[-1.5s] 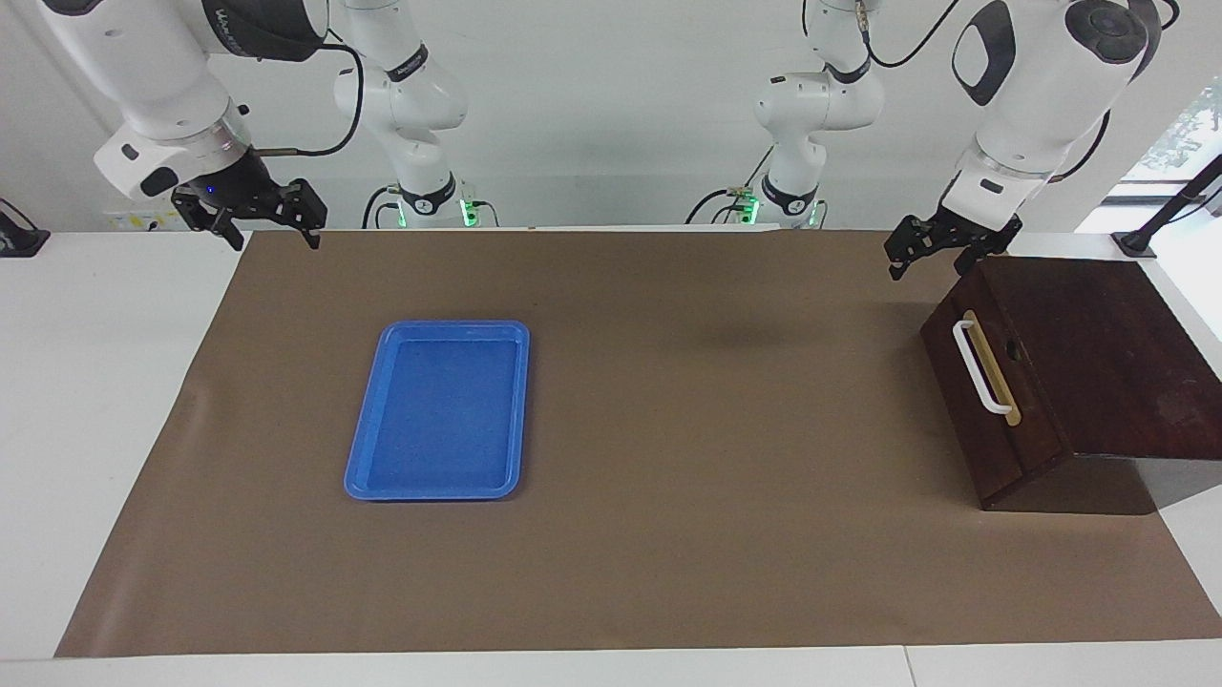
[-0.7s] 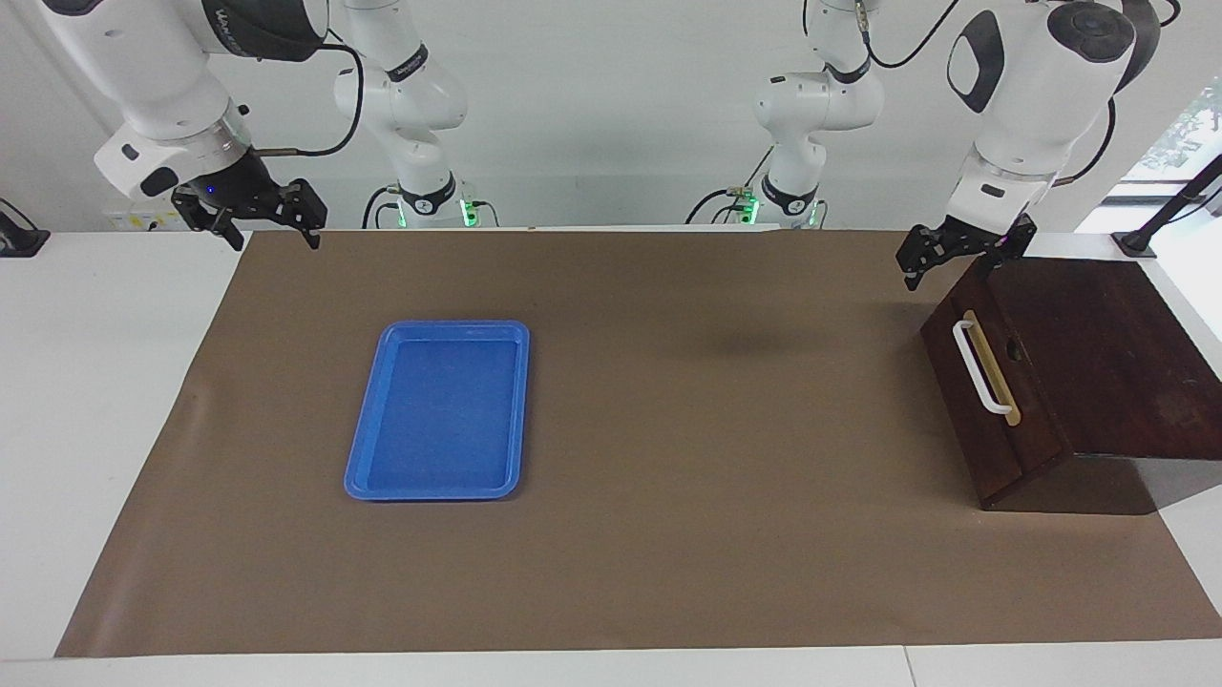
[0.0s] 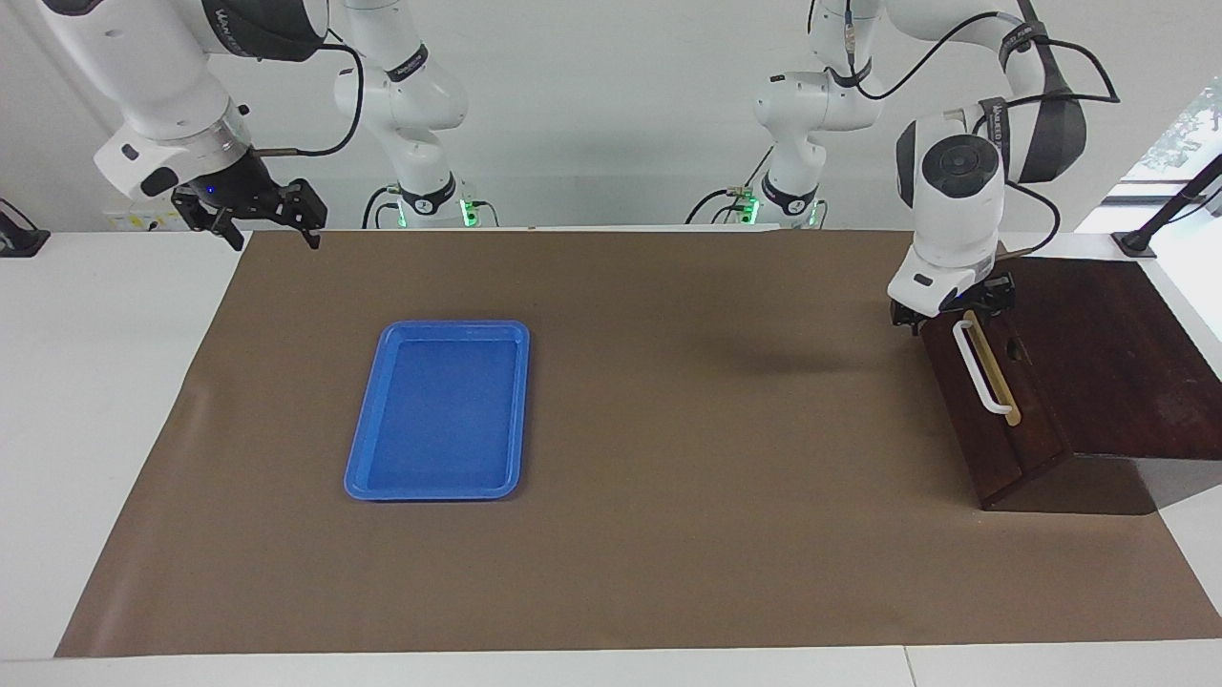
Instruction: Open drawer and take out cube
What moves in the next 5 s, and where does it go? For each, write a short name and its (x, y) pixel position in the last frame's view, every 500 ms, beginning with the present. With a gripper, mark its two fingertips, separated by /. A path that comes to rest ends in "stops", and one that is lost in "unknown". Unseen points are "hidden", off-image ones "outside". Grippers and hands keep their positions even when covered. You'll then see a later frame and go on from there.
wooden drawer with white handle: (1048, 370) (1048, 370) (1048, 370) (1048, 370) (1048, 370) (1043, 370) (1015, 370) (991, 370) (973, 370) stops
yellow cube: hidden hidden hidden hidden hidden hidden (991, 361) (975, 361) (958, 361) (947, 361) (947, 361)
right gripper: (915, 334)/(985, 326) (916, 353)/(987, 346) (917, 372)/(989, 366) (927, 380)/(996, 374) (918, 384)/(985, 378) (911, 385)/(980, 378) (882, 387)/(949, 379) (857, 387)/(925, 380) (840, 385)/(909, 379) (834, 381)/(901, 375) (840, 369)/(910, 363)

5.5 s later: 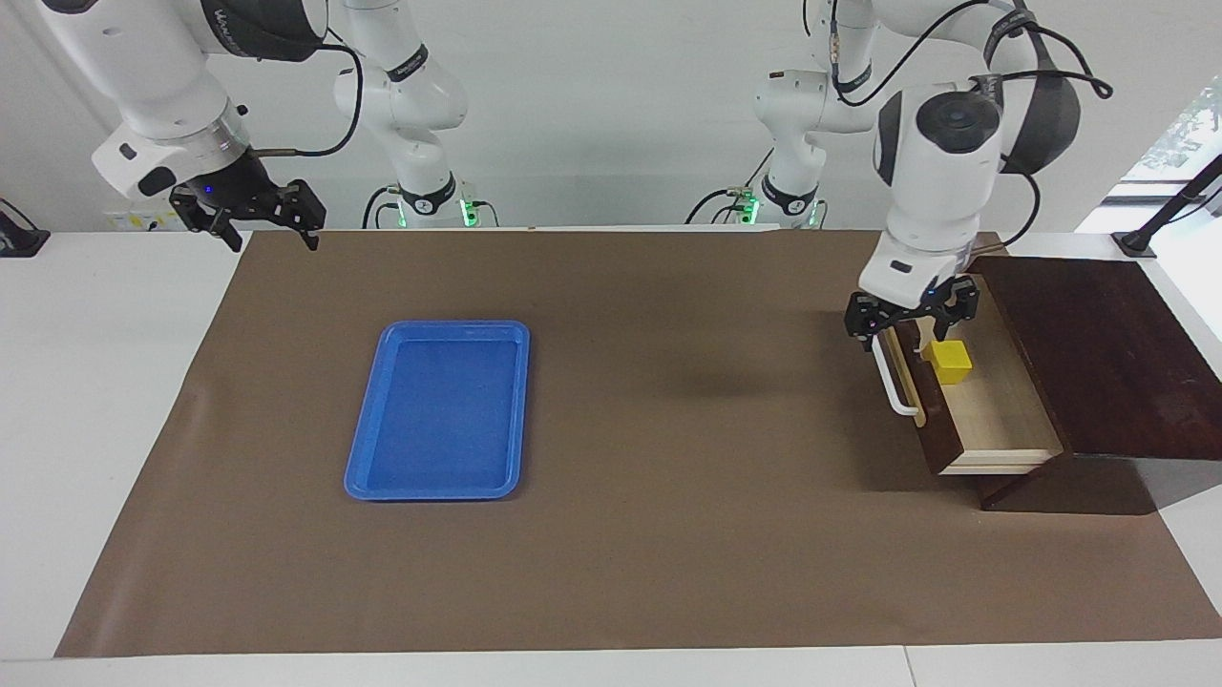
yellow cube: (947, 361) (947, 361) (947, 361) (947, 361) (947, 361) (947, 361) (947, 360) (945, 359) (941, 358) (922, 355) (826, 356)
left gripper: (239, 250)/(315, 248) (239, 250)/(315, 248) (239, 250)/(315, 248) (239, 250)/(315, 248) (239, 250)/(315, 248) (240, 251)/(316, 249) (255, 253)/(327, 253) (308, 251)/(362, 262) (412, 273)/(433, 283) (539, 330)/(559, 330) (607, 344)/(632, 345)
right gripper: (867, 349)/(941, 340) (953, 355)/(967, 354) (962, 326)/(968, 361) (972, 309)/(986, 360) (968, 315)/(988, 369) (952, 327)/(975, 379) (945, 333)/(964, 380) (943, 340)/(954, 374) (940, 338)/(949, 375) (926, 334)/(934, 372) (828, 333)/(840, 373)

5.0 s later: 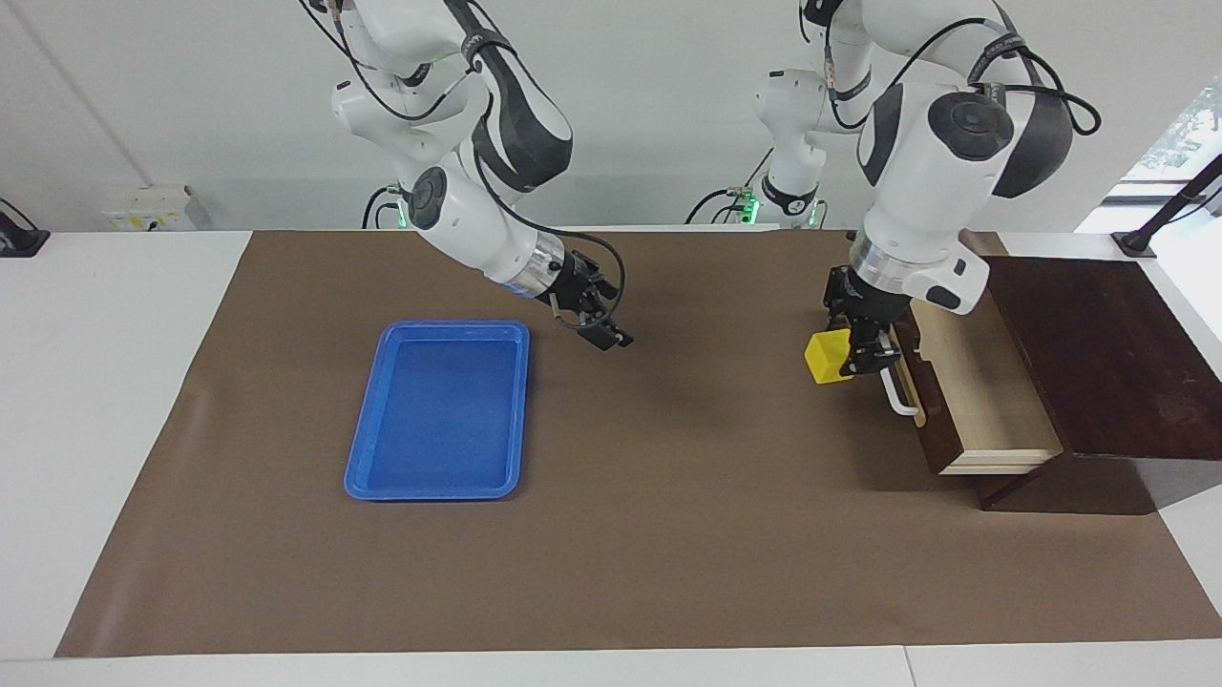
yellow cube: (831, 357) (770, 347) (753, 343) (741, 342) (735, 343) (732, 343) (729, 341) (727, 340) (729, 340) (733, 340) (649, 373)
left gripper: (605, 343)/(630, 343) (647, 349)/(669, 368) (694, 333)/(707, 387) (714, 324)/(727, 379) (721, 323)/(731, 375) (723, 323)/(733, 373) (722, 326)/(733, 367) (722, 326)/(733, 365) (723, 326)/(734, 365) (726, 324)/(737, 365) (639, 354)/(651, 400)
right gripper: (833, 334)/(844, 374) (770, 324)/(783, 362) (752, 322)/(766, 358) (740, 321)/(753, 357) (735, 322)/(748, 358) (732, 322)/(746, 359) (729, 322)/(742, 358) (727, 321)/(741, 357) (732, 319)/(747, 361) (741, 317)/(760, 372) (802, 327)/(819, 386)

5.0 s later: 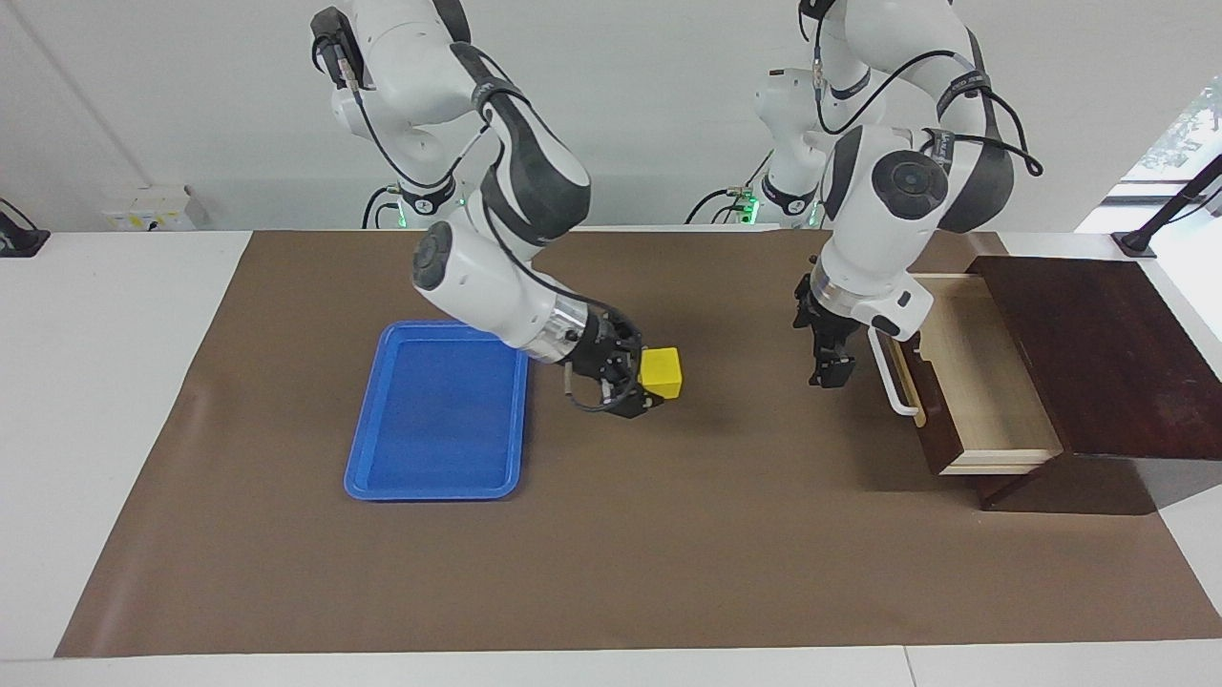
wooden drawer with white handle: (964, 370) (964, 370) (973, 367) (1014, 366) (1045, 370) stops
yellow cube: (659, 372) (486, 394) (438, 370) (421, 357) (422, 357) (420, 361) stops
left gripper: (649, 353)/(661, 399) (477, 367)/(488, 419) (429, 350)/(442, 393) (413, 340)/(425, 380) (414, 340)/(426, 380) (413, 342)/(424, 382) (411, 347)/(420, 387) (411, 348)/(421, 388) (415, 349)/(424, 389) (422, 344)/(422, 393) (393, 320)/(396, 367)
right gripper: (798, 326)/(815, 385) (866, 335)/(882, 393) (908, 336)/(921, 393) (956, 332)/(971, 388) (994, 327)/(1010, 382) (1002, 324)/(1018, 378) (975, 326)/(973, 355) (953, 324)/(966, 325) (937, 307)/(985, 297) (917, 304)/(981, 290) (903, 294)/(968, 288)

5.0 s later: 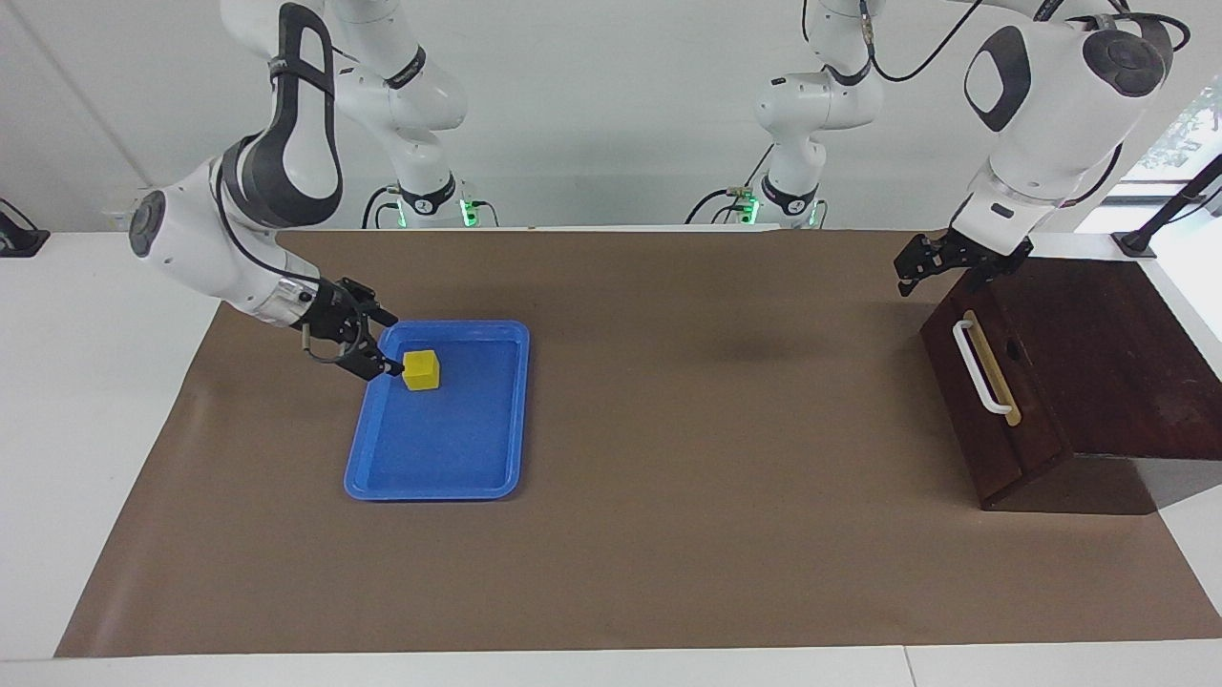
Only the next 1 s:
left gripper: (395, 321)/(399, 370) (359, 308)/(354, 322) (265, 276)/(324, 277)

